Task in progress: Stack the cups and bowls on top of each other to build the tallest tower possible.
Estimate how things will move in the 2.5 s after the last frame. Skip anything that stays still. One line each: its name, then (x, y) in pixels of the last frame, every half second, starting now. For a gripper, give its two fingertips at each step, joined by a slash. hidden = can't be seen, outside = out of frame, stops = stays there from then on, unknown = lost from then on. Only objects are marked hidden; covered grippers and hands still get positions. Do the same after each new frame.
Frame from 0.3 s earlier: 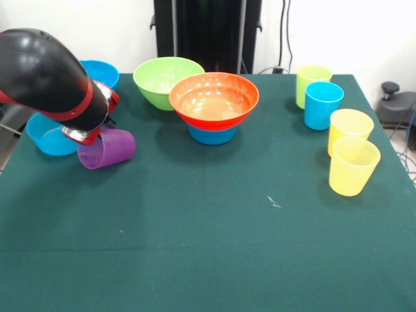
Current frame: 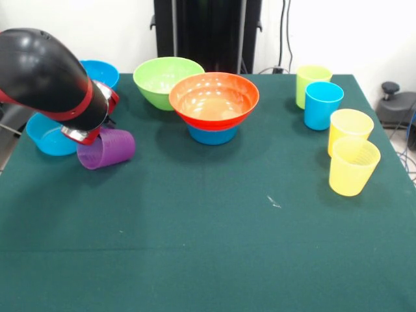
purple cup: (106, 148) (89, 158) (74, 169) (64, 179) (53, 183) (37, 193)
gripper: (112, 130)/(109, 133) (103, 138)/(103, 138) (92, 155)/(92, 155) (85, 166)/(85, 166) (76, 171)/(76, 171) (63, 181)/(63, 181)

